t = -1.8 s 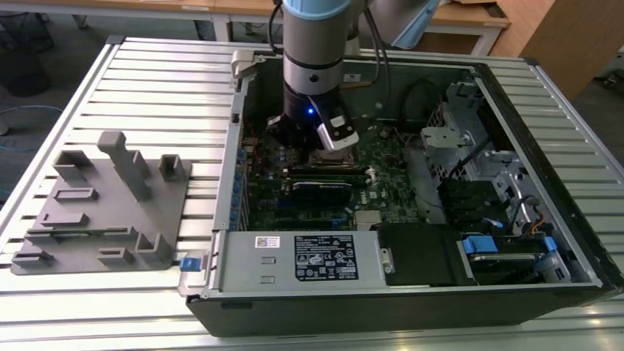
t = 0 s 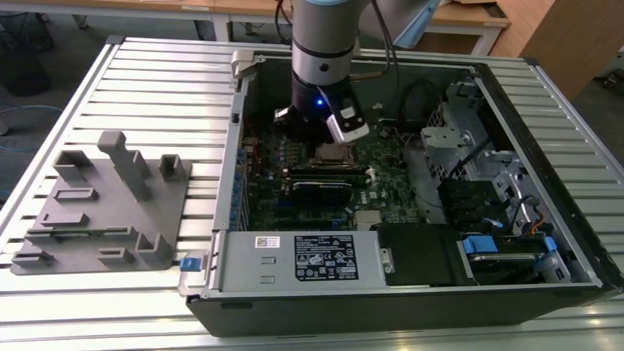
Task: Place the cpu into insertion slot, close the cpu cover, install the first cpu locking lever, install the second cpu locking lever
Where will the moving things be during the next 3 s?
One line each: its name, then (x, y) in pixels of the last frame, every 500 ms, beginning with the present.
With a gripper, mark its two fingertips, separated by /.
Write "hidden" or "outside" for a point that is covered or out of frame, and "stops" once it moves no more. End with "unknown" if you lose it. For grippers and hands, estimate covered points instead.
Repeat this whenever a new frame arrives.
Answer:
gripper: (313, 164)/(313, 164) (322, 164)/(322, 164) (331, 164)/(331, 164) (335, 163)/(335, 163) (334, 158)/(334, 158) (334, 153)/(333, 153) (333, 152)/(333, 152)

